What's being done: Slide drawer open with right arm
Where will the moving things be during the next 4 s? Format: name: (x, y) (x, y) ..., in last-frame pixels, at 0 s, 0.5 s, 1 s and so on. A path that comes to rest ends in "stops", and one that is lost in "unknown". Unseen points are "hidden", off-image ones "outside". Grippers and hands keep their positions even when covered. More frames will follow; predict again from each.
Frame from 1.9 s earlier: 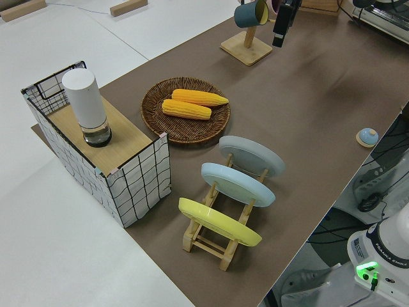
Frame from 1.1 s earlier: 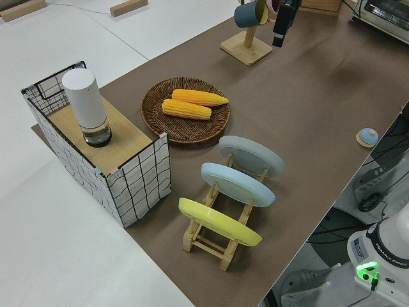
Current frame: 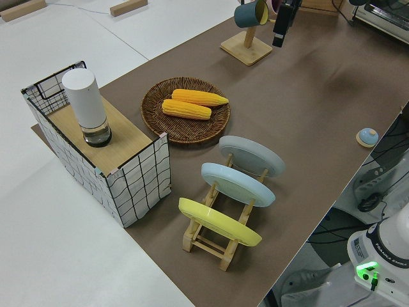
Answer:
wooden drawer: hidden hidden hidden (319, 1) (322, 2) (325, 2) (331, 3) stops

